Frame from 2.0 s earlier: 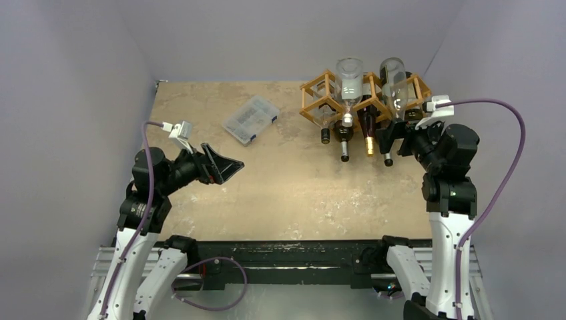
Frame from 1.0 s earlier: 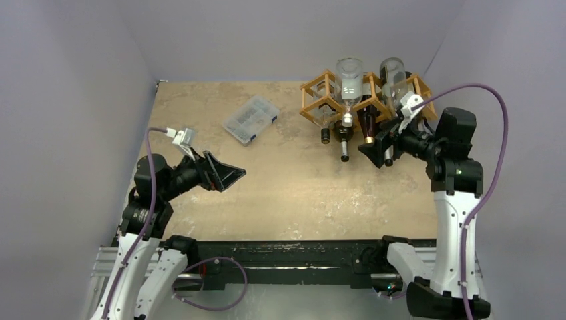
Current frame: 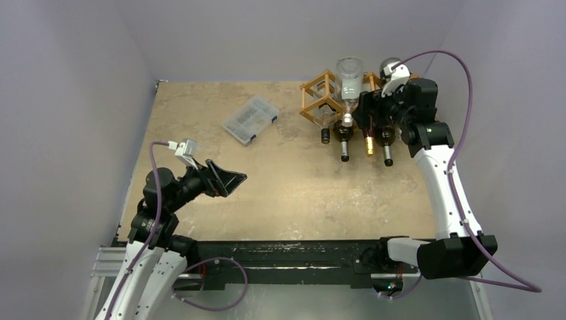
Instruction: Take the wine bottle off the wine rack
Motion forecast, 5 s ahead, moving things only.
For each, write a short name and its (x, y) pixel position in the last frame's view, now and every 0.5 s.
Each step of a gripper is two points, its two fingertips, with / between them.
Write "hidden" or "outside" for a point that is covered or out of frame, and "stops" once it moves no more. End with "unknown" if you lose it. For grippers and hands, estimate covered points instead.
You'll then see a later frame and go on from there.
clear wine bottle with dark label: (395, 93) (395, 93) (395, 93) (395, 93) (395, 93) (397, 95) (402, 94) (403, 91) (397, 86) (383, 86) (353, 97)
robot's right gripper: (354, 113)/(379, 106) (385, 106)/(414, 106) (385, 115)/(410, 117) (387, 120)/(407, 121) (389, 119)/(400, 120) (391, 119)/(402, 121) (396, 120)/(407, 123) (393, 121)/(404, 123) (390, 117)/(400, 119) (384, 115)/(394, 116) (369, 123)/(379, 120)

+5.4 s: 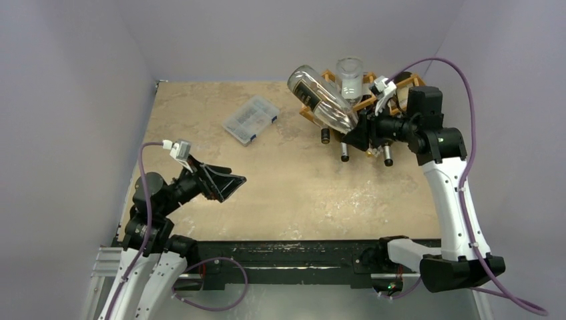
clear wine bottle with dark label: (329, 105) (318, 128) (309, 153) (307, 172) (310, 184) (310, 189) (310, 190) (310, 190) (309, 190) stops
robot's left gripper: (232, 170)/(245, 178) (226, 171)/(241, 180) (221, 172)/(237, 189) (235, 169)/(248, 190) (264, 173)/(276, 201) (295, 179)/(303, 207) (310, 180)/(315, 208) (315, 179)/(319, 206) (313, 178)/(316, 202) (311, 179)/(315, 201) (308, 180)/(314, 202)
robot's right gripper: (344, 137)/(351, 131) (331, 156)/(336, 148) (328, 174)/(332, 164) (333, 187)/(335, 177) (336, 196)/(338, 186) (335, 202)/(337, 193) (335, 202)/(337, 193) (334, 202)/(336, 194) (333, 203)/(335, 195) (332, 203)/(335, 195) (326, 205)/(330, 189)

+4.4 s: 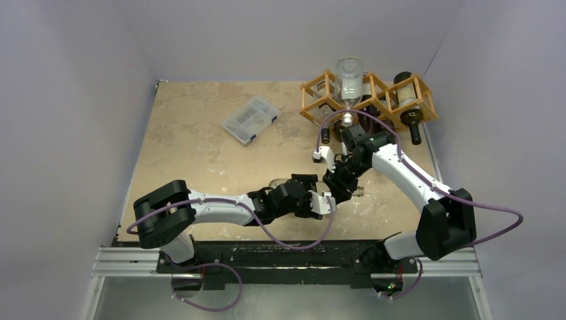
clear wine bottle with dark label: (309, 191) (306, 192) (301, 193) (298, 193) (297, 193) (296, 194) (298, 195) (301, 196) (304, 194) stops
robot's left gripper: (312, 178)/(315, 201) (309, 181)/(314, 203) (305, 180)/(311, 202) (300, 181)/(308, 203) (300, 181)/(308, 203) (300, 181)/(308, 202) (302, 182)/(310, 203) (318, 169)/(329, 193) (327, 168)/(337, 192) (332, 164)/(342, 187) (338, 168)/(343, 181)
robot's right gripper: (332, 203)/(335, 195) (328, 205)/(331, 191) (325, 199)/(329, 181) (333, 184)/(340, 168) (338, 182)/(345, 171) (339, 182)/(343, 175) (341, 179)/(343, 176) (342, 177)/(344, 172) (342, 173)/(344, 168) stops

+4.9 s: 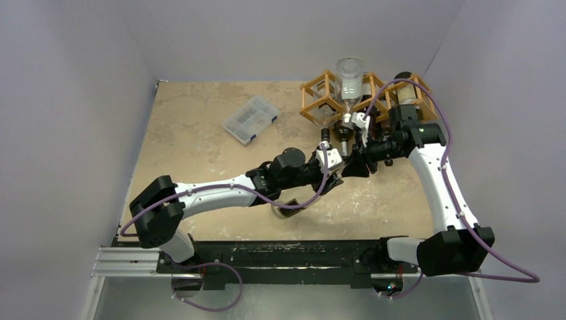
clear wine bottle with dark label: (305, 193) (303, 192) (294, 193) (284, 188) (272, 178) (251, 162) (222, 152) (200, 140) (191, 133) (185, 128) (184, 124)
robot's left gripper: (337, 167)/(343, 181) (339, 173)/(342, 180) (321, 171)/(325, 179) (301, 162)/(306, 169) (281, 153)/(288, 158) (251, 134)/(258, 138) (215, 122)/(223, 124) (186, 112)/(194, 112) (171, 102)/(179, 101) (172, 100)/(179, 100) (171, 93)/(179, 93)
robot's right gripper: (342, 173)/(343, 167) (339, 178)/(342, 163) (339, 172)/(340, 150) (341, 173)/(344, 149) stops

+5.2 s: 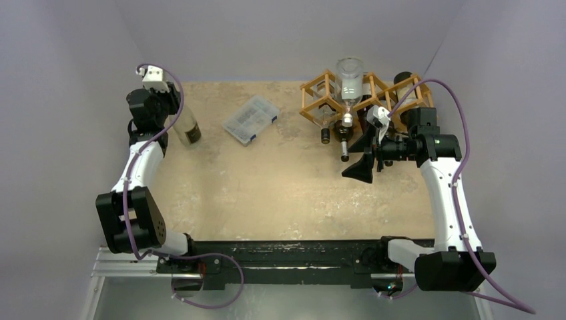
robot's left gripper: (171, 92)/(179, 92) (171, 93)/(179, 93) (165, 90)/(182, 91) (146, 84)/(175, 81) (155, 109)/(181, 101) (175, 129)/(197, 122) (200, 148)/(216, 141) (225, 162)/(240, 157) (230, 172)/(246, 166) stops
robot's right gripper: (342, 172)/(348, 151) (342, 174)/(348, 152) (342, 174)/(348, 152) (343, 175)/(348, 152) (344, 172)/(350, 150) (346, 159)/(356, 137) (348, 142)/(363, 123) (346, 120)/(366, 110) (336, 105)/(359, 103) (338, 107)/(355, 109) (339, 108)/(354, 111)

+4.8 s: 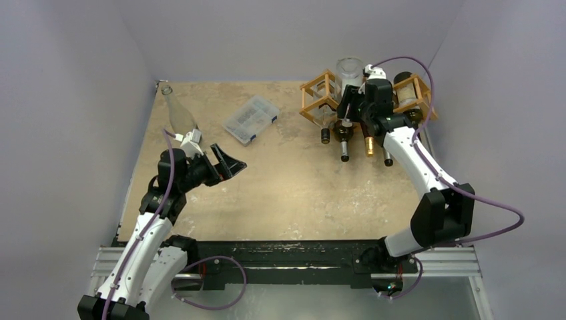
robot's right gripper: (339, 108)/(355, 110) (340, 109)/(353, 111) (339, 111)/(349, 113) (340, 111)/(348, 112) (345, 111)/(353, 113) (345, 111)/(353, 113) (346, 111)/(353, 113) (348, 110)/(355, 112) (350, 109)/(356, 111) stops

